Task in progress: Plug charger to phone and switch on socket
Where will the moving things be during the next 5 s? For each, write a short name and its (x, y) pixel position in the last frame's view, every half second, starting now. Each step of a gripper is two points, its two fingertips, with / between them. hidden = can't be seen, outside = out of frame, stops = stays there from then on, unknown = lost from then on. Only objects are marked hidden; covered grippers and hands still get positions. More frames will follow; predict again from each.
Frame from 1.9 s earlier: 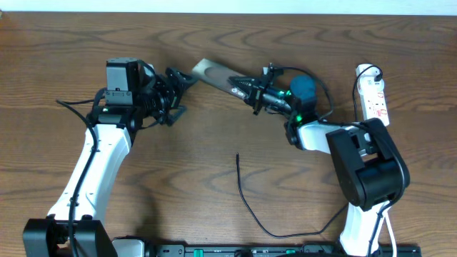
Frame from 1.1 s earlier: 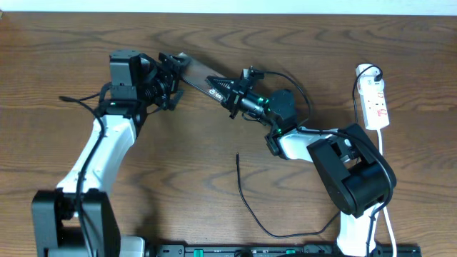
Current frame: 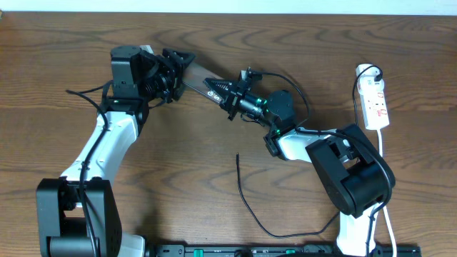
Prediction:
Galaxy smartphone: (200, 79) (200, 80) (199, 79) (196, 80) (180, 81) (167, 94) (165, 98) (165, 99) (163, 99) (160, 100) (159, 101)
robot's left gripper: (188, 76)/(193, 55) (189, 66)/(190, 61) (189, 64)/(190, 63) (189, 65)/(189, 64) (164, 61)/(164, 61) (162, 74)/(162, 74) (161, 73)/(161, 73) (161, 77)/(161, 76) (161, 79)/(161, 79) (154, 78)/(154, 78) (154, 79)/(154, 78)
robot's right gripper: (206, 82)/(205, 83) (205, 83)/(205, 83) (205, 82)/(205, 83) (206, 73)/(200, 97) (213, 76)/(212, 94) (214, 92)/(221, 102) (207, 106)/(231, 117) (226, 110)/(258, 116) (224, 147)/(257, 149) (219, 155)/(249, 156) (227, 161)/(250, 164)

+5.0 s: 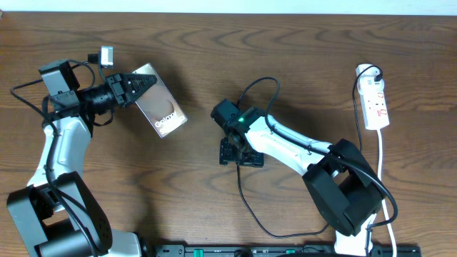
robot's right gripper: (227, 161)/(250, 164) (227, 165)/(245, 167) (228, 165)/(246, 167) (231, 163)/(248, 165) (236, 163)/(244, 164) (237, 164)/(246, 165) (240, 165)/(245, 166) (242, 165)/(245, 166) (244, 166)/(244, 166) (247, 175)/(247, 175) (245, 177)/(245, 177)

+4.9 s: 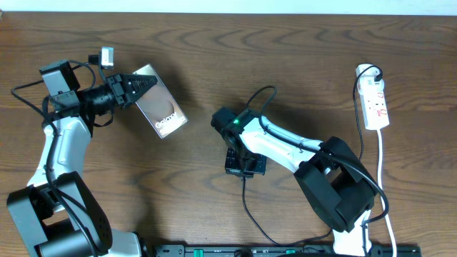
Galaxy smartphone: (159, 101) (159, 101) (159, 101) (159, 101) (159, 101) (159, 102) (160, 103) (164, 105) (176, 107) stops
black charger cable: (336, 226) (336, 225) (334, 211) (331, 200) (327, 188) (324, 186) (317, 196) stops
robot's left gripper: (154, 79)/(154, 79) (154, 79)/(154, 79) (154, 79)/(154, 79) (154, 79)/(154, 79) (154, 79)/(154, 79) (154, 79)/(154, 79) (156, 81)/(156, 81) (162, 83)/(162, 83) (176, 85)/(176, 85) stops
robot's right gripper: (245, 177)/(245, 177) (245, 176)/(245, 176) (247, 141)/(247, 141) (233, 112)/(233, 112) (210, 105)/(210, 105) (214, 132)/(214, 132) (199, 150)/(199, 150) (198, 150)/(198, 150) (198, 150)/(198, 150) (193, 155)/(193, 155) (193, 155)/(193, 155)

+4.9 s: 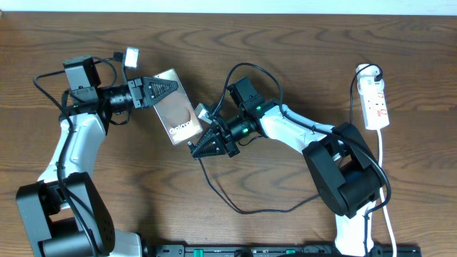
Galaxy smartphone: (176, 107) (176, 107) (176, 107) (176, 107) (175, 106) (175, 106) (173, 105) (171, 103) (169, 100) (166, 96) (163, 92)
black charger cable: (315, 197) (315, 197) (315, 197) (315, 197) (315, 197) (314, 196) (314, 196) (313, 195) (312, 193) (311, 191) (310, 189)
robot's left gripper: (176, 85)/(176, 85) (176, 85)/(176, 85) (176, 85)/(176, 85) (176, 85)/(176, 85) (176, 85)/(176, 85) (175, 85)/(175, 85) (173, 84)/(174, 84) (171, 82)/(171, 82) (170, 80)/(170, 80) stops
robot's right gripper: (193, 155)/(193, 155) (193, 154)/(193, 154) (193, 154)/(193, 154) (194, 152)/(194, 152) (193, 151)/(193, 151) (192, 149)/(192, 149) (190, 148)/(190, 148) (187, 143)/(187, 143) (185, 139)/(185, 139) (183, 134)/(183, 134) (182, 131)/(182, 131)

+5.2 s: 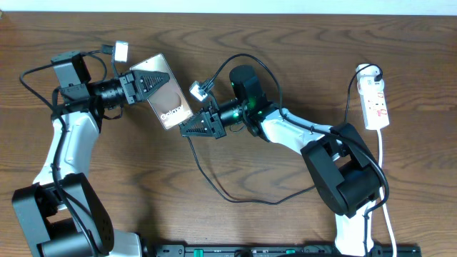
Galaxy smartphone: (162, 91) (161, 89) (165, 95) (163, 96) (143, 109) (131, 122) (134, 129) (141, 138) (144, 145) (145, 148) (146, 150)
black charger cable: (310, 188) (309, 187) (309, 188) (309, 189) (302, 186) (298, 188) (298, 191) (299, 196) (300, 199) stops
robot's left gripper: (168, 78)/(169, 78) (168, 78)/(169, 78) (174, 84)/(174, 84) (168, 84)/(168, 84) (144, 98)/(144, 97) (130, 112)/(130, 111) (131, 119)/(132, 118) (137, 128)/(138, 127) (141, 138)/(142, 137) (142, 142)/(143, 141) (141, 145)/(145, 141)
robot's right gripper: (181, 130)/(181, 130) (180, 127)/(180, 127) (177, 126)/(180, 114) (178, 129)/(180, 114) (180, 127)/(183, 113) (189, 117)/(202, 112) (194, 113)/(210, 110) stops

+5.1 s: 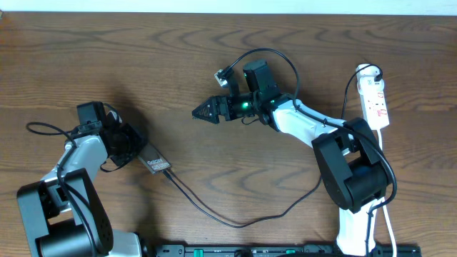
Galaxy smartphone: (146, 150) (150, 150) (152, 150) (155, 149) stops
robot's left gripper: (140, 145)/(145, 141) (140, 148)/(146, 141) (139, 150)/(147, 142) (138, 150)/(148, 141) (134, 150)/(146, 139) (121, 125)/(143, 111) (142, 122)/(165, 115) (179, 126)/(209, 127) (189, 110)/(220, 113) stops
robot's right gripper: (194, 113)/(210, 110) (194, 113)/(210, 110) (194, 113)/(210, 110) (194, 113)/(210, 110) (194, 113)/(210, 110) (196, 114)/(213, 112) (242, 109)/(272, 111) (321, 72)/(360, 81) (398, 75)/(421, 90) (393, 84)/(411, 99) (383, 75)/(406, 85)

